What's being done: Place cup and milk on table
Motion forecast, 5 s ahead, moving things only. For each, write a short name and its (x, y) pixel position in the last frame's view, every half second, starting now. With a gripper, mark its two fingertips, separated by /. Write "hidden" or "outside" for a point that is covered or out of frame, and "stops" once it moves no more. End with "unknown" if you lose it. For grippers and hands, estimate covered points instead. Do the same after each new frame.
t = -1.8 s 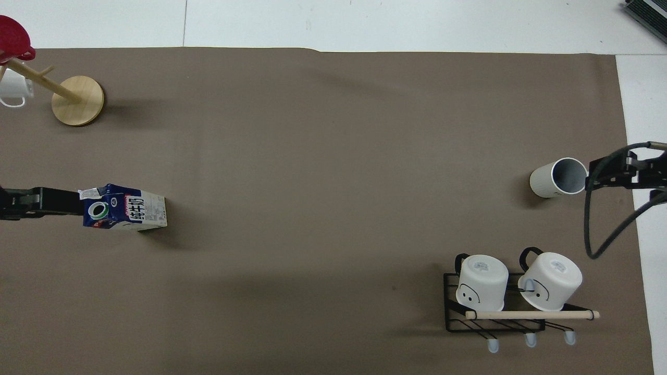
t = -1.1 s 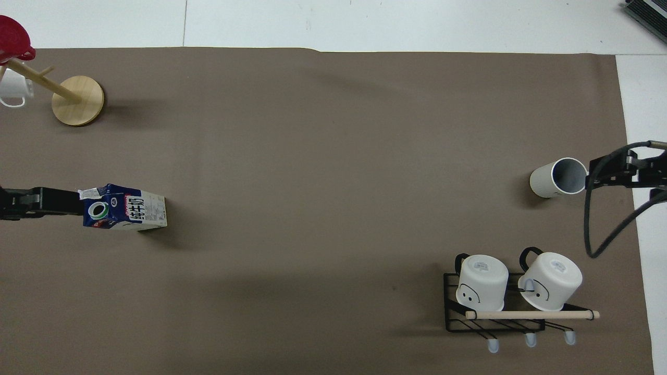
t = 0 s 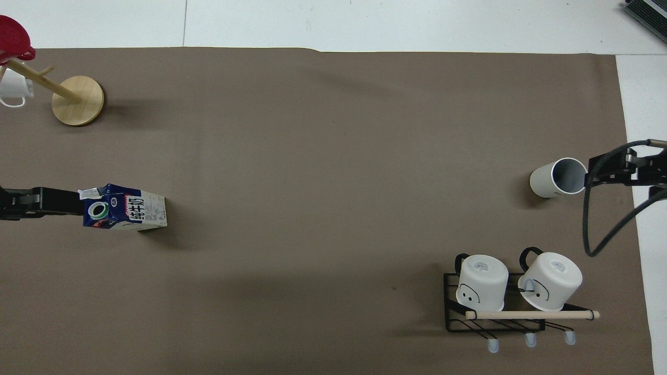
robot's right gripper: (651, 193)/(590, 181) (648, 193)/(587, 181) (647, 193)/(586, 181) (647, 193)/(586, 181) (647, 193)/(586, 181) (649, 183)/(589, 170) (651, 165)/(594, 154) (627, 157)/(581, 150) (586, 162)/(544, 157) (565, 174)/(529, 170) (552, 177)/(527, 175)

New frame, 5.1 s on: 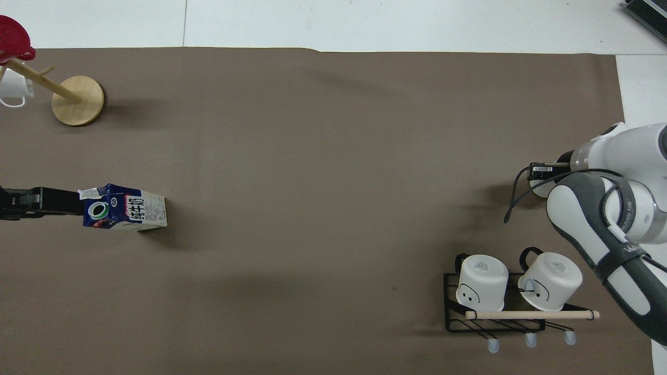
white cup with grey interior: (559, 178) (553, 177) (551, 164) (481, 158) hidden hidden hidden hidden hidden (342, 195) (342, 195)
robot's right gripper: (547, 177)/(529, 175) (538, 176)/(536, 176) (537, 162)/(535, 162) (465, 154)/(463, 154) (400, 173)/(398, 173) (372, 185)/(370, 185) (330, 191)/(328, 191) (334, 191)/(326, 189) (344, 189)/(317, 182) (394, 147)/(353, 130) (535, 133)/(486, 121)

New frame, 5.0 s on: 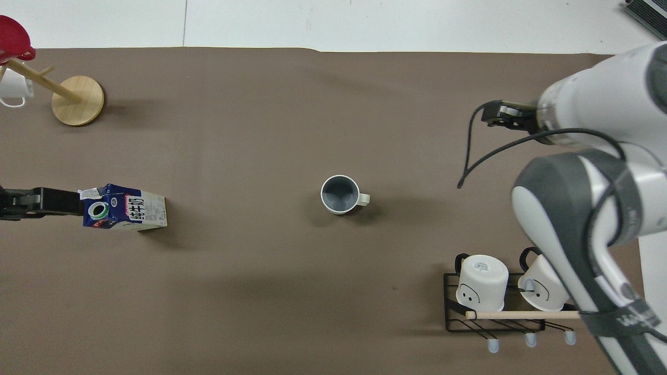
blue and white milk carton: (123, 208) (123, 208) (123, 208) (123, 208) (122, 208) (121, 209) (122, 203) (159, 186) (233, 189) (255, 198) (258, 198)
robot's left gripper: (78, 207)/(17, 213) (92, 211)/(35, 214) (107, 207)/(55, 206) (121, 208)/(73, 206) (116, 212)/(70, 212) (120, 210)/(85, 210) (113, 204)/(90, 205) (160, 179)/(138, 183) (240, 190)/(219, 193) (257, 194)/(238, 196) (266, 193)/(234, 198)
robot's right gripper: (540, 133)/(491, 121) (609, 149)/(555, 134) (631, 163)/(571, 150) (633, 180)/(572, 168) stops

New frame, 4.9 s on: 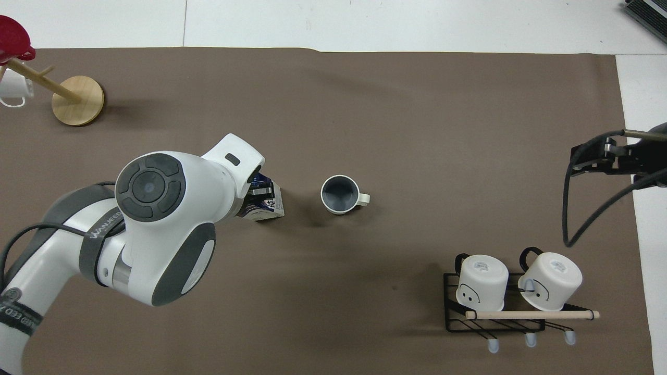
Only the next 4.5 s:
robot's left gripper: (261, 193)/(237, 197) (267, 191)/(220, 197) (220, 183)/(169, 185) (182, 172)/(129, 176) (150, 168)/(97, 177) (123, 161)/(67, 171) (108, 164)/(50, 176) (88, 164)/(30, 177) (67, 165)/(9, 176) (63, 166)/(4, 177)
robot's right gripper: (636, 181)/(574, 169) (636, 181)/(575, 169) (636, 181)/(575, 169) (636, 181)/(575, 169) (636, 181)/(575, 169) (637, 182)/(575, 178) (640, 183)/(578, 180) (636, 183)/(573, 181) (648, 183)/(586, 179) (647, 183)/(585, 179)

